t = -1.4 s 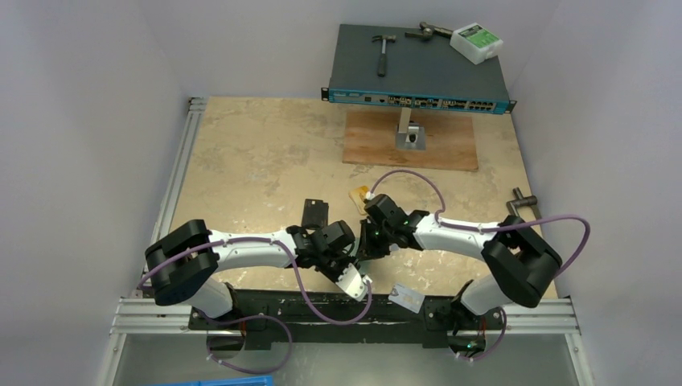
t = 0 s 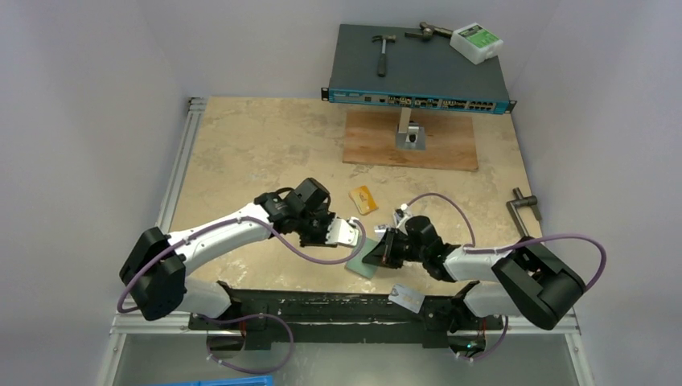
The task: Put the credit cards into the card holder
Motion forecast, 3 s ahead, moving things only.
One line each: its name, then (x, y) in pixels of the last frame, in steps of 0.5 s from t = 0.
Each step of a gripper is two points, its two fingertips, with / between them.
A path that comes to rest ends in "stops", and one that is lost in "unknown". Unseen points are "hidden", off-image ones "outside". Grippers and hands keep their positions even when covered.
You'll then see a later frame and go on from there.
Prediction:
robot's left gripper: (328, 238)/(326, 245) (305, 214)/(307, 228) (289, 214)/(293, 228) (267, 202)/(282, 229) (228, 182)/(255, 194) (236, 181)/(262, 190) (244, 173)/(271, 183)
robot's right gripper: (365, 261)/(366, 261) (363, 260)/(364, 261) (354, 241)/(366, 244) (357, 218)/(382, 219) (431, 180)/(462, 191) (454, 176)/(482, 191) (450, 166)/(480, 179)

